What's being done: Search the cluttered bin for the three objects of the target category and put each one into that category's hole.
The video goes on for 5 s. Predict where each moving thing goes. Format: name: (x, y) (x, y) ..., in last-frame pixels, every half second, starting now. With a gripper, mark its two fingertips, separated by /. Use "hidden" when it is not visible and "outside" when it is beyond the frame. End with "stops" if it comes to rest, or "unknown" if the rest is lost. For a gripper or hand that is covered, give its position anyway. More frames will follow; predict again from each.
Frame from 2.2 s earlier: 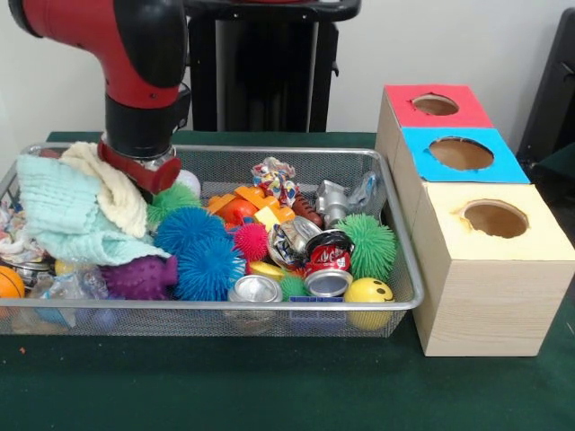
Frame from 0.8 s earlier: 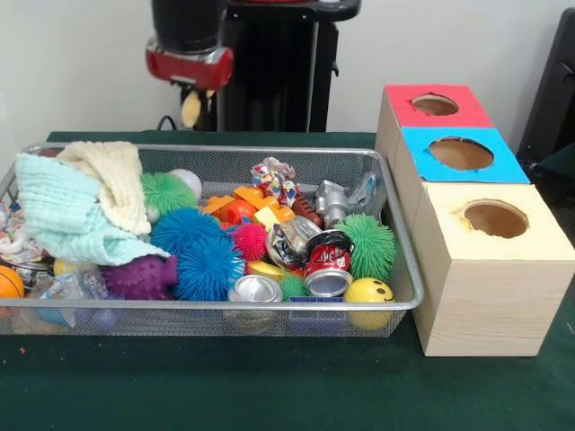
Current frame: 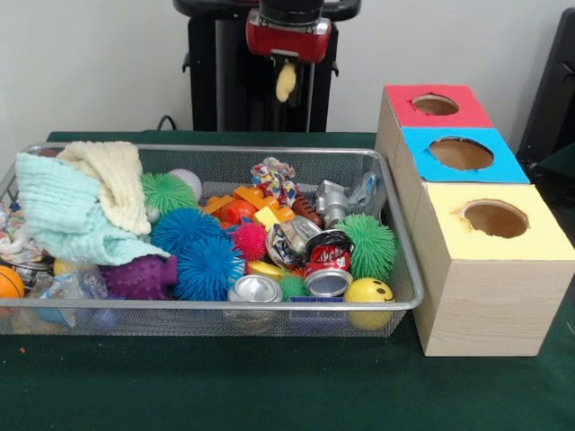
yellow plush duck: (287, 81) (307, 80) (341, 72) (377, 63) (396, 60) (407, 65) (417, 71) stops
gripper: (285, 105)/(283, 104) (305, 105)/(302, 104) (343, 95)/(340, 94) (378, 87)/(376, 86) (391, 85)/(388, 84) (401, 91)/(398, 90) (411, 94)/(408, 93) stops

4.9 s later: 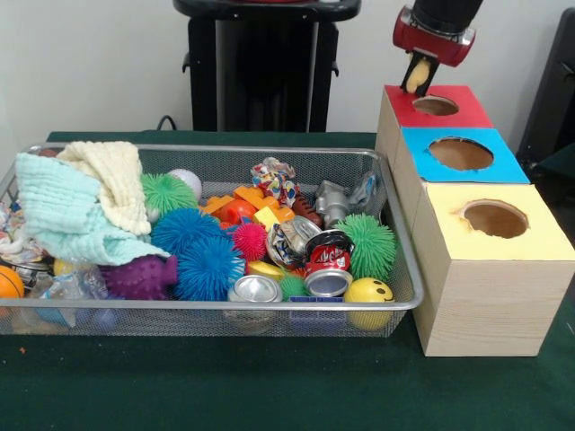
yellow plush duck: (418, 74) (420, 74) (437, 66) (435, 52) (418, 58) (418, 72) (428, 80) (433, 82) (435, 84) (441, 97) (442, 97)
gripper: (410, 95)/(408, 94) (411, 94)/(408, 93) (429, 88)/(426, 87) (427, 76)/(424, 75) (409, 84)/(407, 83) (413, 96)/(410, 95) (421, 104)/(418, 103) (425, 105)/(422, 104) (438, 109)/(410, 99) stops

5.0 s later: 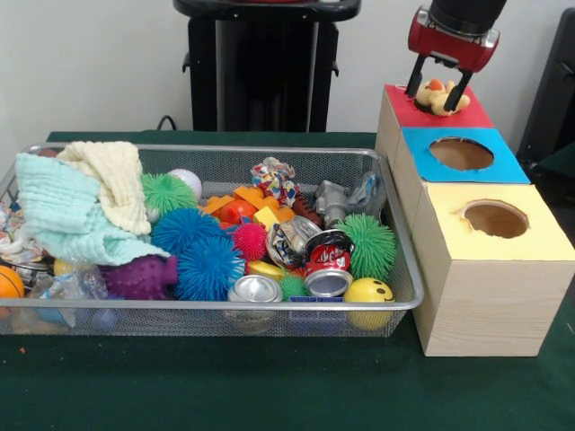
yellow plush duck: (442, 97) (442, 97) (442, 97) (442, 97) (442, 98) (442, 98) (443, 98) (441, 98) (437, 103) (433, 105) (432, 105)
gripper: (440, 109)/(412, 99) (444, 99)/(415, 90) (453, 69)/(422, 60) (439, 75)/(408, 65) (424, 90)/(394, 81) (415, 99)/(386, 90) (425, 94)/(398, 85) (441, 89)/(413, 81) (431, 111)/(403, 102) stops

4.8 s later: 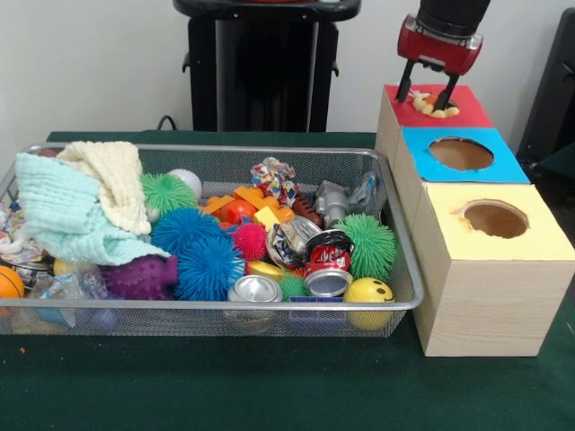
gripper: (428, 114)/(401, 105) (421, 118)/(393, 109) (423, 87)/(395, 79) (423, 45)/(394, 37) (402, 59)/(374, 51) (403, 83)/(375, 74) (401, 110)/(374, 102) (405, 108)/(378, 99) (427, 100)/(400, 92) (420, 106)/(393, 98) (407, 121)/(380, 113)

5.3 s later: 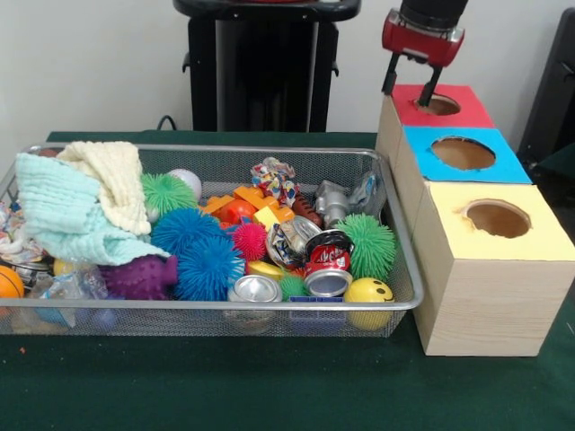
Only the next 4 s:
gripper: (413, 110)/(386, 102) (428, 66)/(400, 58) (378, 83)/(351, 74) (291, 111)/(267, 100) (282, 125)/(257, 116) (286, 129)/(260, 121) stops

